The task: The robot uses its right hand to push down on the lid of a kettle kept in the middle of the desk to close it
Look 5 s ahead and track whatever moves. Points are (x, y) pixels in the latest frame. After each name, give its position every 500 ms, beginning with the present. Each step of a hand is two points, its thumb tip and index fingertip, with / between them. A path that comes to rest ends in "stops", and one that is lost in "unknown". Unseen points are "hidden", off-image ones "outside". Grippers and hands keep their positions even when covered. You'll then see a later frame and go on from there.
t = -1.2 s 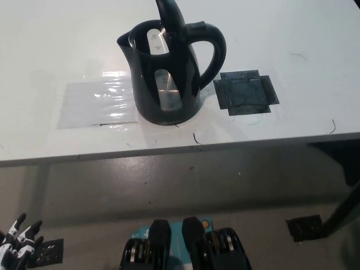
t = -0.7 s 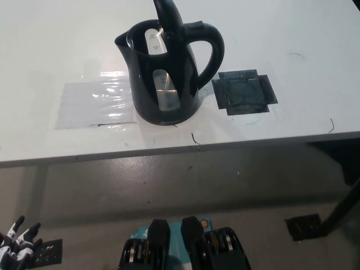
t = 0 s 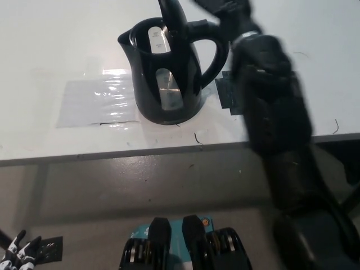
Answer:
black kettle lid: (170, 14) (170, 14) (170, 14) hidden (154, 33) stops
left robot hand: (24, 231)/(40, 237) (36, 239)/(53, 244) (41, 241)/(56, 246) (53, 245)/(66, 253) (52, 246)/(66, 251) (47, 241)/(62, 247) (45, 244)/(57, 246) (44, 245)/(57, 248) (43, 247)/(56, 253) (30, 242)/(44, 249) (27, 236)/(42, 242)
right robot hand: (175, 0)/(197, 0) (128, 0)/(147, 0) outside (101, 0)/(125, 0) (116, 5)/(138, 0) (101, 31)/(117, 0) (108, 22)/(130, 0) (151, 10)/(174, 0) (226, 23)/(231, 0) (285, 135)/(301, 86) (304, 179)/(319, 144)

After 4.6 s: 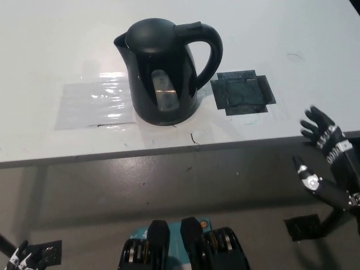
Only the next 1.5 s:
left robot hand: (26, 241)/(41, 249) (28, 235)/(43, 241) (30, 235)/(47, 241) (32, 229)/(49, 236)
right robot hand: (295, 157)/(312, 107) (307, 184)/(321, 153) (326, 186)/(336, 163) (344, 191)/(358, 178)

